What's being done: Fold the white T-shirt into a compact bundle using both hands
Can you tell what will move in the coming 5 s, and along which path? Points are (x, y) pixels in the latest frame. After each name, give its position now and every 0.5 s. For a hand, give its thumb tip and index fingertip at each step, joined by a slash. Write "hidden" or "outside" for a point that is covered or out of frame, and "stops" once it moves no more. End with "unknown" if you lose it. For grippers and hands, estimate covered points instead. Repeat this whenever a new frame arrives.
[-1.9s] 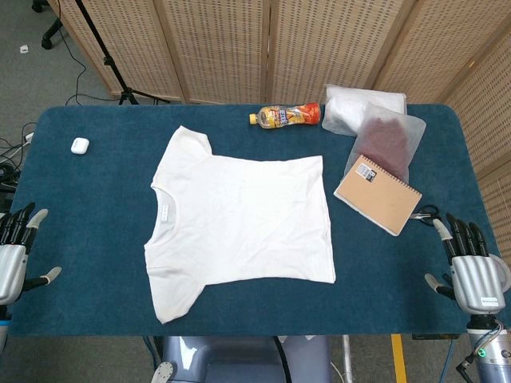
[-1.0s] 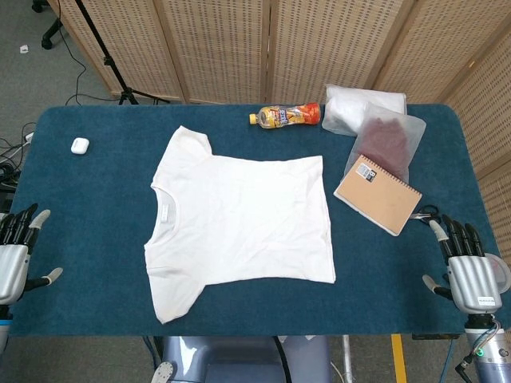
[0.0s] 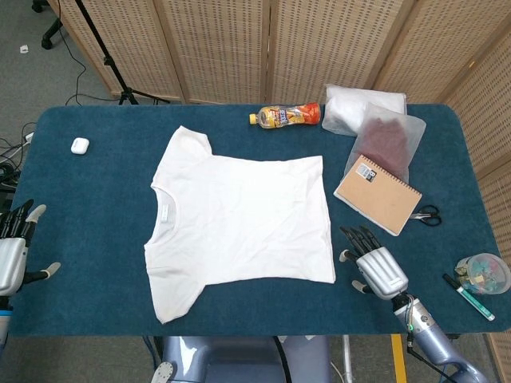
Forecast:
left hand: (60, 263)/(46, 206) (60, 262)/(46, 205) (60, 261)/(45, 204) (61, 260)/(47, 203) (84, 270)/(80, 213) (127, 298)/(138, 267) (147, 316)/(161, 295) (156, 316)/(167, 303) (162, 313)/(169, 307) (162, 312)/(167, 310) (152, 325)/(157, 322)
right hand: (353, 282)/(341, 260) (340, 283)/(329, 262) (330, 281)/(319, 261) (326, 272)/(319, 261) (323, 271)/(317, 264) (324, 269)/(319, 264) (326, 268)/(320, 262) (326, 268)/(321, 262) (327, 266)/(322, 261) (326, 269)/(321, 263) (318, 286)/(312, 281)

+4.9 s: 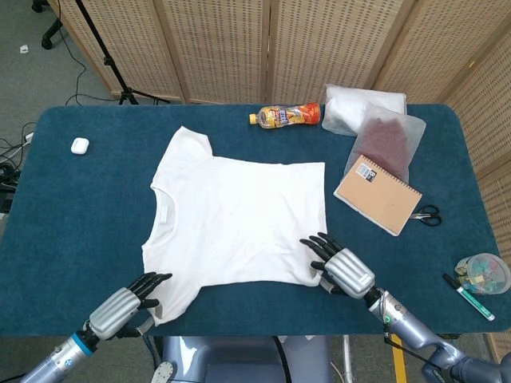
white T-shirt: (233, 224) (230, 243) (231, 249) (233, 229) (235, 217) (236, 214) (237, 213) (236, 212) (233, 210) stops
left hand: (153, 319)/(159, 316) (146, 349)/(151, 344) (148, 333)/(154, 328) (154, 252)/(159, 247) (165, 204)/(171, 201) (168, 195)/(173, 191) (170, 189)/(175, 187) (166, 178)/(171, 175) (160, 168)/(165, 163) (159, 167)/(161, 151) (167, 169)/(162, 128)
right hand: (319, 280)/(313, 275) (313, 310)/(306, 306) (316, 303)/(309, 299) (330, 249)/(324, 244) (339, 217)/(334, 210) (338, 207)/(333, 199) (339, 217)/(334, 175) (362, 226)/(361, 176) (384, 233)/(388, 181) (384, 233)/(387, 181) (382, 235)/(385, 184)

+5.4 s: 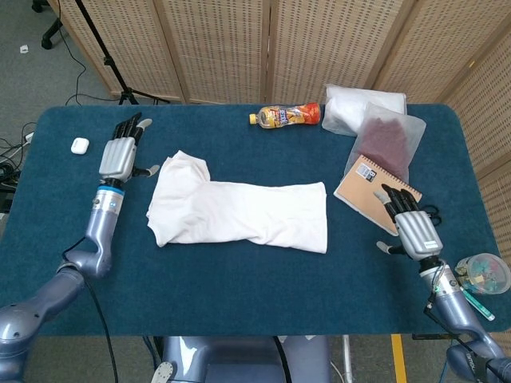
white T-shirt: (232, 210) (232, 210) (232, 210) (232, 210) (232, 210) (232, 211) (244, 215) (285, 231) (306, 238) (309, 242) (292, 239)
left hand: (159, 166)/(152, 120) (108, 199)/(99, 149) (77, 218)/(60, 168) (76, 215)/(57, 165) (73, 214)/(54, 164) (74, 214)/(55, 164) (76, 215)/(57, 166) (81, 218)/(65, 168) stops
right hand: (377, 243)/(375, 192) (356, 251)/(330, 209) (335, 259)/(307, 229) (323, 255)/(304, 233) (321, 250)/(312, 243) (329, 251)/(323, 244) (350, 254)/(343, 247) (394, 271)/(388, 265) (420, 273)/(414, 266) (409, 266)/(403, 259) (347, 254)/(340, 247)

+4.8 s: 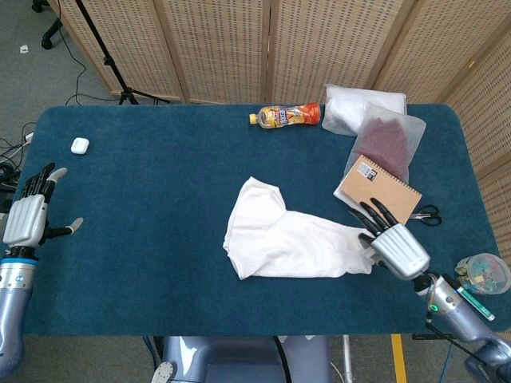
white T-shirt: (296, 240) (286, 237) (278, 235) (274, 235) stops
right hand: (371, 255)/(365, 247) (310, 252)/(303, 247) (263, 256)/(256, 251) (242, 261)/(234, 257) (234, 264)/(226, 259) (236, 261)/(205, 234) (260, 234)/(237, 205) (279, 227)/(264, 207) (277, 226)/(268, 212) (275, 223)/(271, 216) (275, 223)/(271, 218)

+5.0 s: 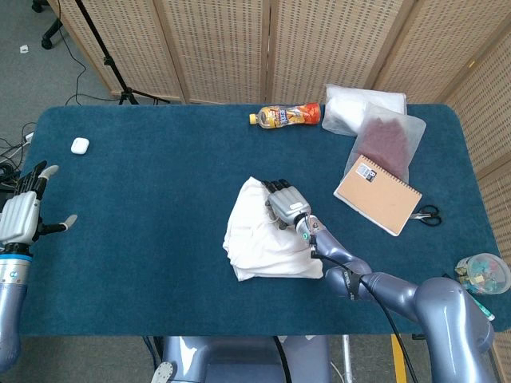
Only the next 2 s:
right hand: (275, 223)/(271, 218) (268, 217)/(263, 211) (255, 210)/(249, 203) (248, 214)/(243, 208) (244, 217)/(227, 188)

